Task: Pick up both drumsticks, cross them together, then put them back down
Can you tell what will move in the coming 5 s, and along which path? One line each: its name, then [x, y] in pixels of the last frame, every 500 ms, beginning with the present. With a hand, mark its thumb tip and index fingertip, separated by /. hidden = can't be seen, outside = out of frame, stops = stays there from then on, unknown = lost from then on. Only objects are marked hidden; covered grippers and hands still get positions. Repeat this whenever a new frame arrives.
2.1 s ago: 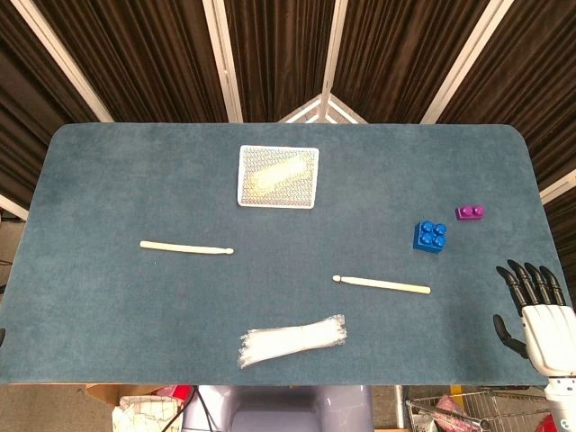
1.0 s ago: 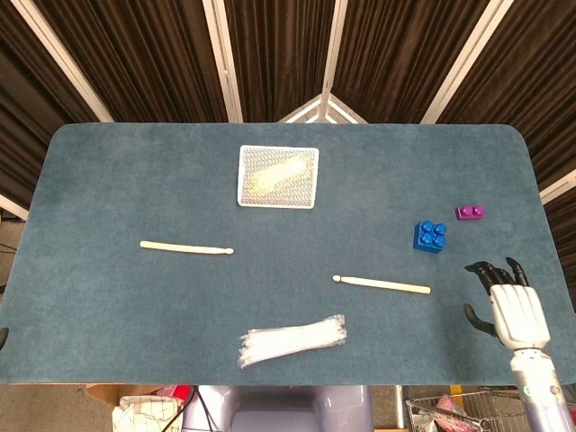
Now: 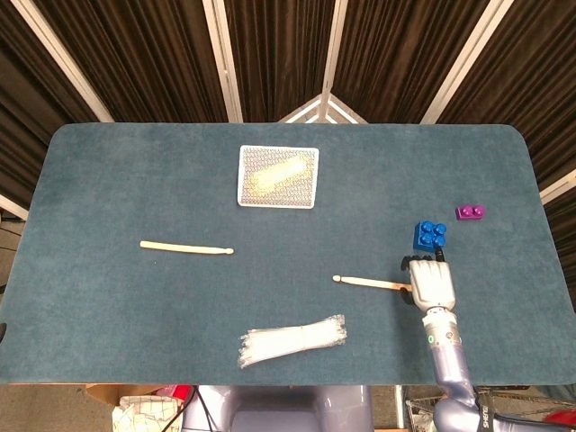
wooden drumstick: [382, 284] [382, 284] [382, 284] [382, 284] [381, 285] [381, 286] [380, 285] [378, 284] [381, 277] [386, 263] [388, 236]
left robot hand: outside outside outside outside outside outside outside outside outside [27, 310]/[19, 255] [57, 285]/[58, 235]
right robot hand: [402, 288]/[403, 268] [406, 293]/[408, 276] [401, 293]/[402, 280] [402, 293]/[402, 282] [399, 293]/[400, 282] [397, 293]/[398, 283] [396, 294]/[397, 283] [394, 295]/[396, 283] [396, 289]/[399, 278] [402, 276]/[406, 266] [406, 252]/[411, 241]

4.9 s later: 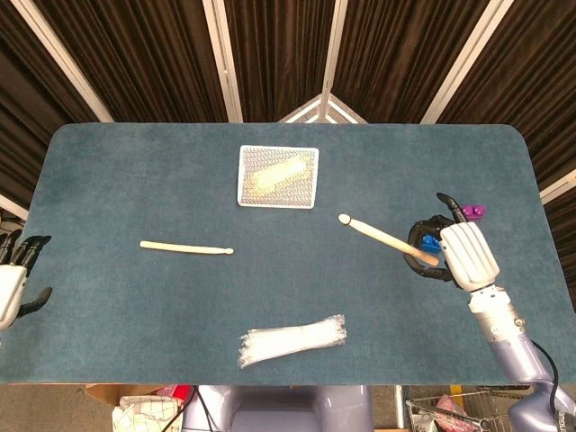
wooden drumstick: [389, 239] [384, 220] [391, 215] [401, 210] [412, 208] [416, 207] [412, 210] [416, 210] [421, 210] [418, 208] [416, 210]
left robot hand: [49, 289]/[49, 238] [86, 267]/[92, 223] [111, 259]/[118, 223] [140, 254]/[146, 228] [166, 252]/[171, 236] [166, 251]/[169, 242] [158, 251]/[162, 241] [166, 251]/[170, 241] stops
right robot hand: [407, 256]/[411, 245] [402, 237]/[408, 227] [409, 233]/[415, 222] [417, 229]/[424, 218] [427, 227]/[434, 216] [432, 227]/[438, 216] [428, 229]/[435, 219] [432, 229]/[438, 218] [437, 229]/[444, 219] [434, 228]/[441, 217] [432, 230]/[438, 219]

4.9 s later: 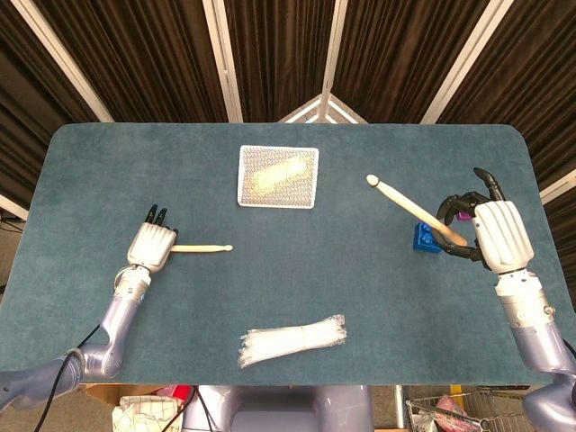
wooden drumstick: [186, 248] [191, 241] [192, 236] [205, 237] [225, 239] [247, 237] [266, 232] [275, 228] [279, 229] [266, 232] [214, 241]
wooden drumstick: [417, 211] [413, 209] [385, 197] [356, 194] [333, 198] [323, 205] [318, 211] [312, 213] [306, 215] [316, 213] [343, 214]
left robot hand: [168, 251]/[173, 243] [171, 245]/[176, 236] [180, 241]/[182, 231] [198, 243]/[198, 233] [218, 247]/[217, 237] [235, 246]/[233, 236] [251, 242]/[248, 233] [258, 240]/[255, 231] [262, 241]/[259, 232] [248, 243]/[246, 233] [196, 249]/[196, 239]
right robot hand: [433, 230]/[439, 219] [429, 229]/[436, 218] [401, 214]/[407, 202] [373, 208]/[377, 196] [353, 210]/[355, 199] [346, 217]/[347, 206] [342, 222]/[343, 211] [337, 226]/[338, 214] [331, 230]/[332, 218] [339, 228]/[340, 216] [364, 228]/[365, 216]

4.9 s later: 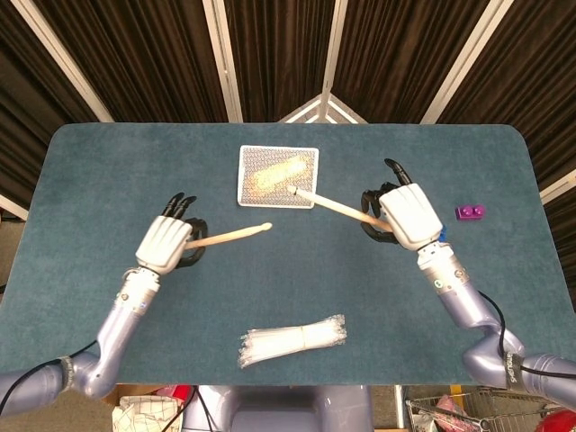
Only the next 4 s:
wooden drumstick: [220, 239] [190, 250] [179, 256] stops
wooden drumstick: [343, 210] [345, 231] [335, 252] [332, 253] [340, 250] [348, 254] [353, 258] stops
left robot hand: [202, 247]/[202, 238] [172, 256]/[175, 245] [161, 262]/[165, 250] [158, 260]/[162, 250] [149, 261]/[161, 237] [127, 251]/[140, 211] [108, 245]/[119, 195] [94, 252]/[101, 199] [61, 279]/[66, 224]
right robot hand: [364, 224]/[365, 212] [364, 242]/[364, 231] [353, 262]/[351, 251] [350, 263]/[348, 252] [357, 260]/[354, 248] [365, 262]/[363, 251] [375, 263]/[370, 250] [386, 253]/[378, 221] [433, 254]/[432, 213]

